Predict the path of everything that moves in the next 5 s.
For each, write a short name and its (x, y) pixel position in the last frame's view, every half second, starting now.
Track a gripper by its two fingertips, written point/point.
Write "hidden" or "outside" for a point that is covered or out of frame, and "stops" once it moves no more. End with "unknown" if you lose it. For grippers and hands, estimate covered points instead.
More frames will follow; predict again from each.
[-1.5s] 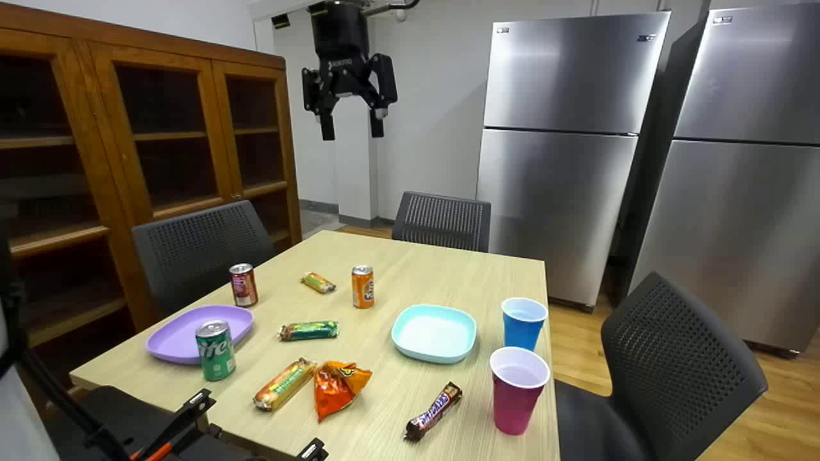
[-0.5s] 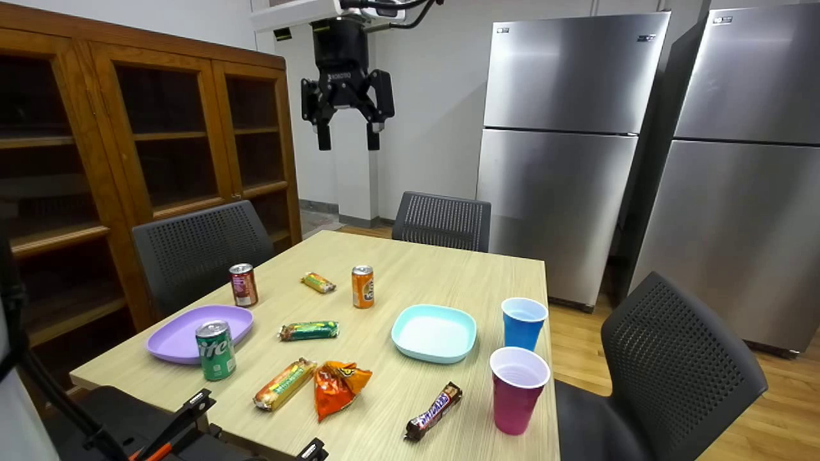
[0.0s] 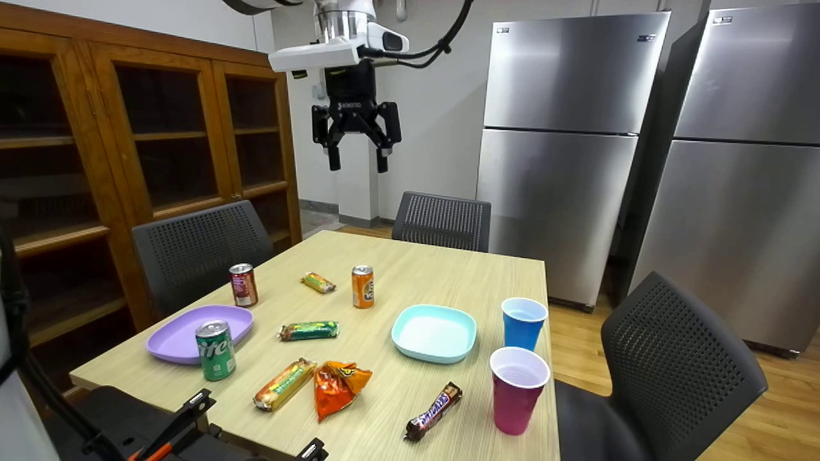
gripper: (384, 172)/(339, 171) (398, 194)/(353, 191) (407, 211)/(363, 206) (406, 233)/(361, 227) (413, 255)/(368, 247) (413, 257)/(368, 249) (412, 283)/(366, 275) (424, 316)/(380, 305) (437, 350)/(396, 333) (441, 378)/(406, 354) (452, 403)/(417, 377)

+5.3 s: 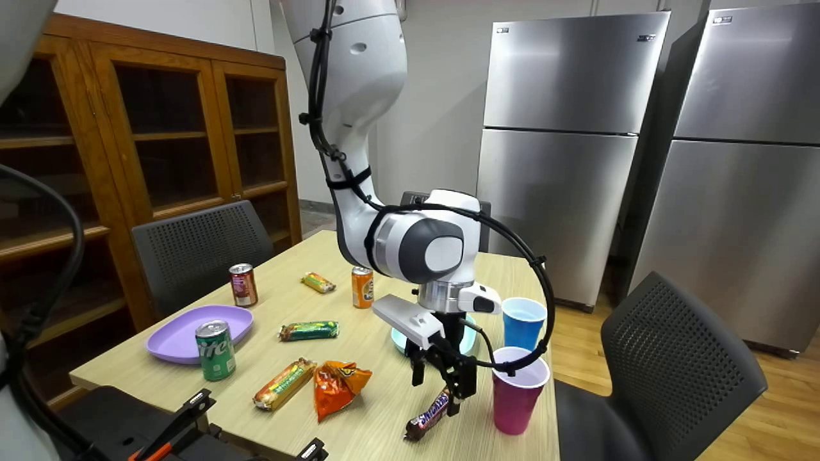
Snickers candy bar: (433, 411) (433, 411) (436, 414) (439, 415) (437, 402) (430, 378) (408, 349) (373, 323) (342, 307) (313, 299) (284, 293)
gripper: (453, 413)/(418, 387) (455, 424)/(419, 397) (449, 430)/(424, 411) (442, 424)/(435, 419) (439, 417)/(433, 413) (435, 385)/(429, 382) (415, 353)/(409, 352) (376, 327)/(370, 327) (350, 310)/(344, 311) (320, 302)/(314, 303) (294, 296)/(287, 299)

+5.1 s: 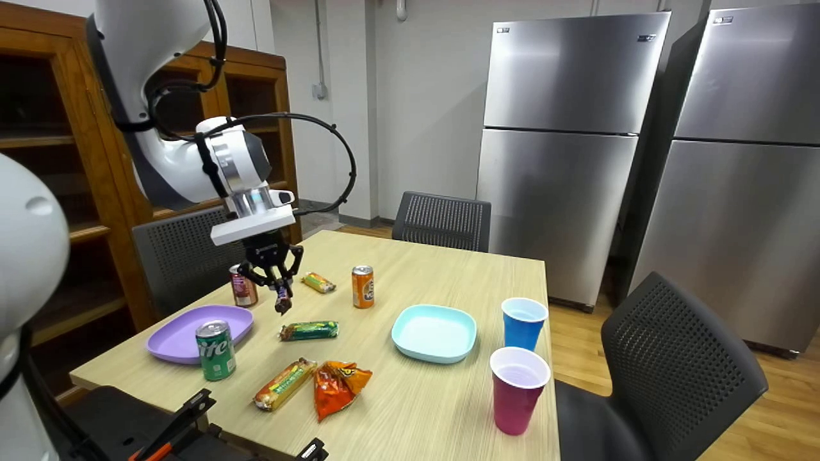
Snickers candy bar: (281, 292) (251, 293) (232, 297) (216, 300) (208, 303) (211, 306) (213, 310) (222, 315) stops
gripper: (290, 296)/(284, 298) (261, 297)/(255, 300) (242, 300)/(236, 303) (221, 305)/(215, 308) (217, 307)/(211, 311) (220, 311)/(215, 315) (221, 314)/(216, 317) (228, 307)/(211, 320) (237, 297)/(199, 317) (241, 292)/(198, 306) (248, 294)/(203, 300)

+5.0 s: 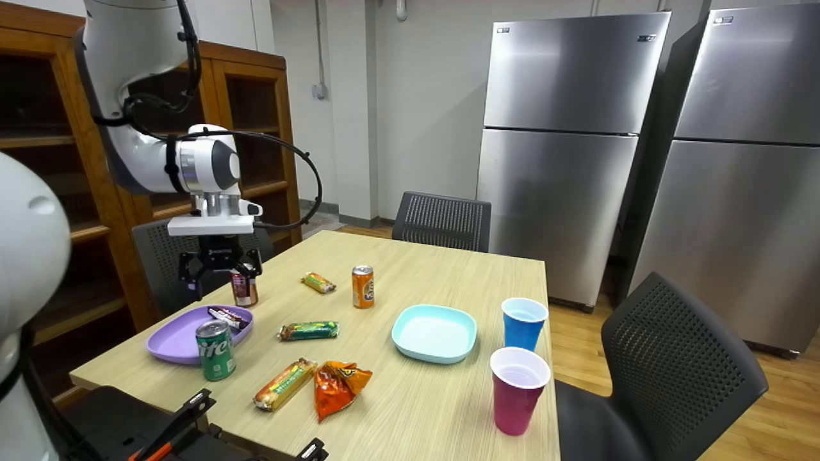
green Sprite can: (215, 351) (215, 351) (215, 351) (215, 351) (215, 351) (215, 351) (214, 351) (211, 351) (216, 344) (236, 331) (264, 318)
gripper: (248, 294)/(203, 300) (250, 295)/(205, 299) (248, 299)/(203, 302) (245, 308)/(199, 310) (239, 324)/(190, 326) (239, 330)/(191, 331) (236, 332)/(189, 334) (224, 338)/(192, 340) (227, 335)/(195, 336) (249, 315)/(218, 316) (275, 308)/(247, 306)

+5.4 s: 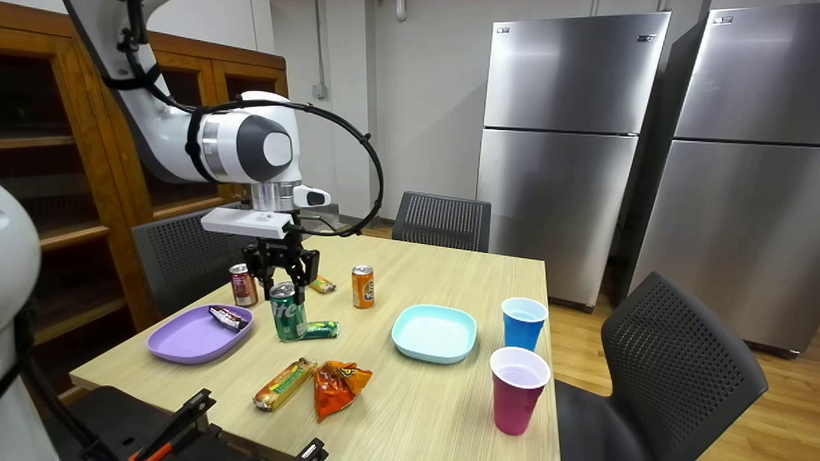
green Sprite can: (288, 311) (325, 304) (363, 294) (392, 292) (416, 295) (436, 302) (447, 315) (450, 321) (453, 325) stops
gripper: (299, 302)/(271, 299) (336, 296)/(310, 291) (374, 286)/(348, 281) (403, 286)/(378, 280) (429, 289)/(405, 282) (450, 298)/(426, 290) (461, 311)/(438, 303) (463, 317)/(439, 308) (465, 320)/(442, 311) (474, 319)/(438, 306) (470, 313)/(433, 300)

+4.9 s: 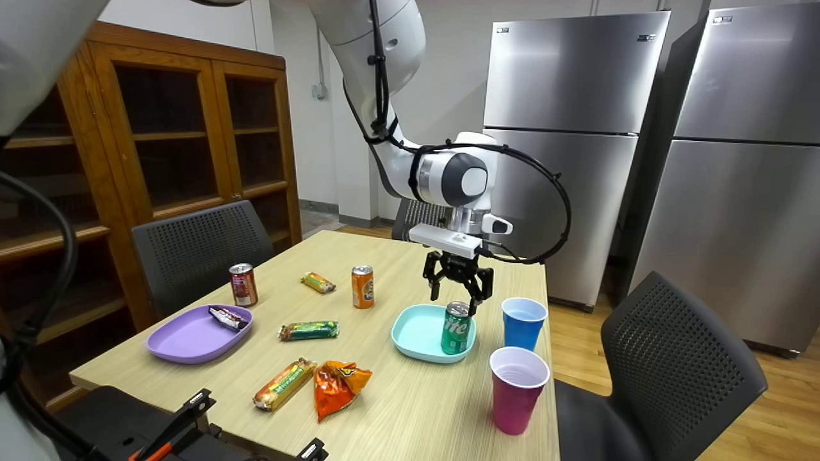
gripper: (472, 315)/(436, 302) (457, 304)/(419, 292) (447, 302)/(408, 291) (446, 301)/(407, 290) (423, 276)/(386, 268) (396, 258)/(361, 253) (383, 254)/(348, 251) (379, 258)/(345, 256) (378, 263)/(345, 261) (377, 273)/(345, 271) (379, 278)/(347, 276)

